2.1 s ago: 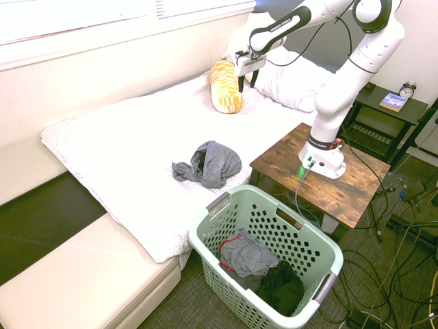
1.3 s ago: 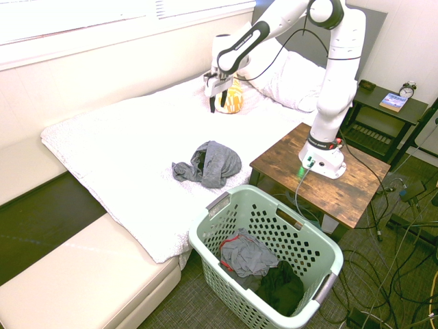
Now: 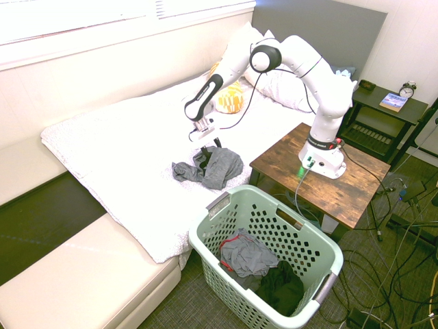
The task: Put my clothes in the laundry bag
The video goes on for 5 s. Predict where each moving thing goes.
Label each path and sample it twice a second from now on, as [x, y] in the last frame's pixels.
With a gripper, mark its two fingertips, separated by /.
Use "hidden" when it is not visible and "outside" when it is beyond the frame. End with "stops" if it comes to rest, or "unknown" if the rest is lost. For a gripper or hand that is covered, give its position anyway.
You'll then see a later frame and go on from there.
gray long-sleeved shirt: [211, 168] [211, 169] [211, 168] [212, 167] [213, 164] [221, 164] [240, 177] [251, 192] [259, 211] [260, 234] [254, 246]
robot gripper: [209, 158]/[221, 150] [208, 160]/[220, 152] [210, 157]/[218, 151] [212, 153]/[217, 150] [213, 145]/[217, 142] [222, 145]/[225, 142] [247, 173]/[248, 169] [262, 200]/[262, 196] [269, 224]/[267, 218] [269, 236]/[267, 224] [265, 234]/[263, 218]

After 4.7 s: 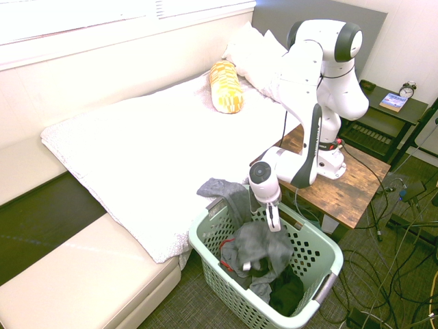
gray long-sleeved shirt: [256, 243] [252, 248] [252, 249] [252, 249] [252, 249] [252, 249] [252, 249] [252, 249] [252, 248] [254, 250] [256, 252]
robot gripper: [270, 239]/[267, 222] [261, 231]/[259, 215] [244, 217]/[246, 203] [227, 204]/[232, 191] [212, 193]/[220, 182] [212, 198]/[219, 189] [214, 196]/[218, 190] [215, 195]/[217, 191] [218, 192]/[220, 188] [233, 197]/[234, 193] [245, 201]/[246, 195]

